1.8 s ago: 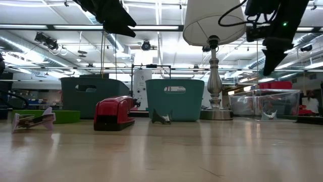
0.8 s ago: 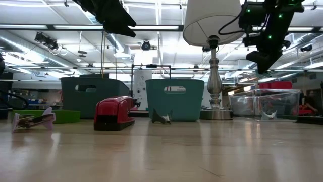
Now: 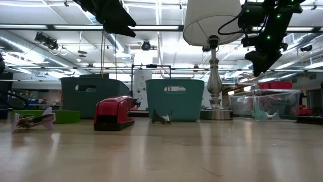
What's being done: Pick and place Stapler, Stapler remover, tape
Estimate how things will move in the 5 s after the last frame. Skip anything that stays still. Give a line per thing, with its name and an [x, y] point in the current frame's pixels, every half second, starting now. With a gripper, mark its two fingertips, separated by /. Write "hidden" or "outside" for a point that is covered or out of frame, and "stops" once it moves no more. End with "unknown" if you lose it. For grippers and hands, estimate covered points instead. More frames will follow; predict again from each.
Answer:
robot's left gripper: [135, 35]/[135, 25] [135, 35]/[135, 25] [135, 35]/[135, 25] [136, 34]/[135, 23] [134, 31]/[131, 13] [135, 49]/[132, 29] [140, 34]/[143, 12] [132, 54]/[148, 42] [112, 73]/[138, 69] [105, 97]/[132, 100] [109, 104]/[136, 107]
robot's right gripper: [255, 77]/[263, 72] [242, 72]/[249, 71] [231, 54]/[234, 60] [232, 39]/[233, 48] [228, 27]/[229, 37] [229, 26]/[230, 37] [231, 28]/[231, 39] [232, 29]/[232, 40] [233, 31]/[233, 41] stops

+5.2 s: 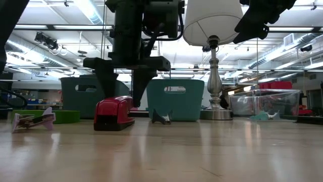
red stapler: [114, 113] [113, 114] [112, 114] [120, 83] [127, 53] [120, 51] [111, 62] [107, 84] hidden hidden hidden
robot's left gripper: [111, 104]/[134, 107] [114, 105]/[129, 106] [114, 105]/[128, 106] [117, 89]/[128, 87] [128, 49]/[138, 45] [118, 46]/[126, 44] [108, 56]/[115, 55] [106, 77]/[114, 78] [106, 89]/[114, 90] [104, 89]/[116, 90] [109, 74]/[121, 73]
robot's right gripper: [234, 33]/[234, 43] [234, 33]/[234, 43] [234, 33]/[234, 43] [234, 33]/[234, 42] [232, 33]/[232, 41] [226, 24]/[226, 34] [226, 23]/[226, 33] [224, 26]/[226, 35] stops

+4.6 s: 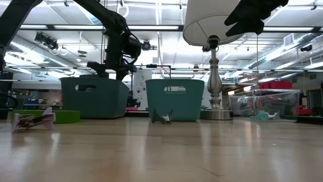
robot's left gripper: [104, 89]/[116, 90] [111, 69]/[122, 68] [116, 52]/[127, 46] [112, 48]/[125, 44] [94, 38]/[102, 29] [89, 31]/[89, 20] [73, 61]/[66, 53] [54, 100]/[43, 100] [43, 116]/[30, 116] [43, 120]/[34, 120] [38, 120]/[33, 120]

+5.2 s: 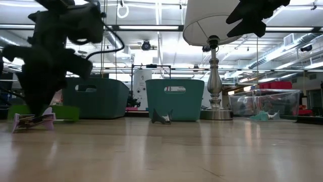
green tape roll: [44, 113] [88, 83] [133, 53] [152, 41] [168, 47] [174, 53] [176, 58] [177, 65] [175, 73] hidden hidden
robot's left gripper: [41, 115]/[37, 114] [100, 67]/[99, 63] [140, 44]/[141, 40] [158, 36]/[160, 33] [174, 41]/[176, 38] [181, 61]/[183, 59] [182, 59]/[184, 56] [182, 59]/[184, 57] [177, 64]/[182, 59] [174, 65]/[181, 59] [166, 48]/[170, 39]

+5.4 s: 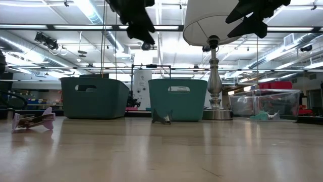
robot's left gripper: [154, 43]/[154, 31] [108, 45]/[88, 27] [68, 37]/[34, 17] [34, 30]/outside outside outside outside outside outside outside outside
robot's right gripper: [225, 24]/[228, 37] [225, 24]/[228, 37] [223, 30]/[227, 42] [215, 27]/[219, 41] [209, 13]/[211, 29] [210, 10]/[211, 26] stops

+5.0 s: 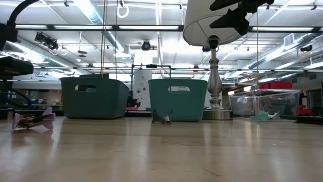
pink tape roll: hidden hidden hidden [18, 28] [67, 34] [129, 43] [154, 51] [163, 59] [173, 66] hidden hidden
robot's left gripper: outside outside outside [13, 54]/outside [96, 52]/[89, 48] [139, 52]/[138, 51] [154, 52]/[156, 51] [160, 45]/[162, 44] [169, 64]/[171, 64] [167, 71]/[171, 70] [165, 70]/[173, 70]
robot's right gripper: [209, 11]/[210, 27] [209, 10]/[210, 26] [209, 10]/[210, 26] [210, 10]/[210, 26] [211, 7]/[211, 24] [212, 7]/[211, 24] [209, 11]/[210, 26] [207, 16]/[211, 30] [206, 17]/[211, 30] [207, 17]/[211, 30] [208, 20]/[212, 32]

